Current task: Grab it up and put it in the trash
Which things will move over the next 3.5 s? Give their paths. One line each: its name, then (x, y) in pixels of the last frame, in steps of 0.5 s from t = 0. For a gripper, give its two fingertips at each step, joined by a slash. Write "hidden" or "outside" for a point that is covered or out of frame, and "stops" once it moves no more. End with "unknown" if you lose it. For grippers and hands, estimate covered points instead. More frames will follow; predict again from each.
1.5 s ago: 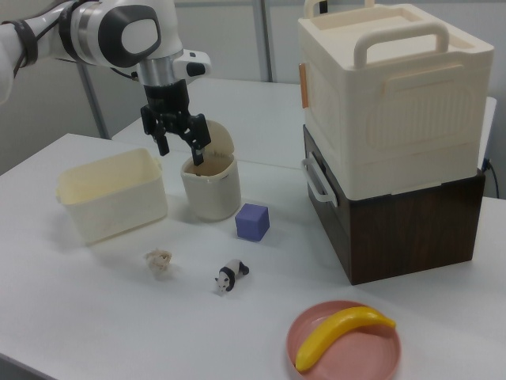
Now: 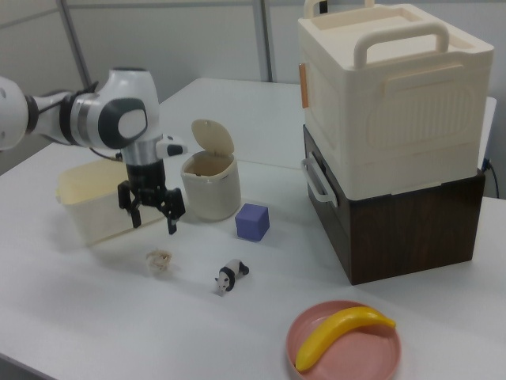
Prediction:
crumpled paper ball: (158, 261) (158, 261) (155, 261) (164, 230) (183, 178) (194, 146) hidden hidden
black two-finger gripper: (137, 226)/(172, 233) (134, 246)/(170, 252) (142, 257)/(164, 261) (156, 229)/(170, 234) (175, 174)/(186, 180) (182, 145)/(194, 152) (169, 154)/(191, 161) (161, 160)/(189, 166)

